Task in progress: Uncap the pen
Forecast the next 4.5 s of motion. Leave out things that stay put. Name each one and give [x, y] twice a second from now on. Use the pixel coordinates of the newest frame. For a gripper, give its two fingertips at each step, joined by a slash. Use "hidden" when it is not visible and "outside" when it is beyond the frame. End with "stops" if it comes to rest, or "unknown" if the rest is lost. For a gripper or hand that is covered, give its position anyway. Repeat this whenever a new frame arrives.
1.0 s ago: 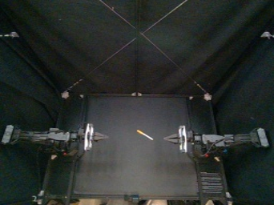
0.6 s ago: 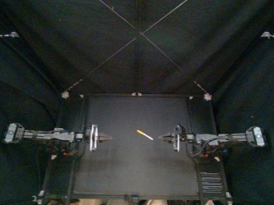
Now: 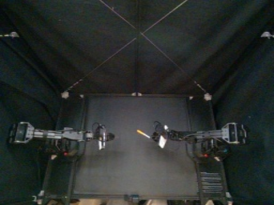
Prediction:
white pen body: [146, 136] [146, 136] [146, 136] [144, 136] [138, 139] stops
orange pen cap: [140, 132] [140, 132] [140, 132] [138, 134] [131, 137] [129, 137] [128, 137] [127, 138] [121, 137] [118, 137]
robot's left gripper: [116, 137]/[116, 137] [119, 137]/[119, 139] [119, 136]/[119, 140] [120, 134]/[120, 141] [121, 133]/[121, 143] [128, 133]/[128, 144] [128, 133]/[129, 141] [126, 136]/[127, 140] [120, 135]/[120, 139] [117, 136]/[117, 140]
robot's right gripper: [154, 142]/[156, 137] [153, 143]/[155, 137] [152, 143]/[155, 137] [152, 143]/[152, 140] [146, 144]/[146, 141] [144, 144]/[144, 141] [144, 144]/[144, 142] [144, 144]/[144, 142] [145, 145]/[145, 142] [146, 144]/[146, 142]

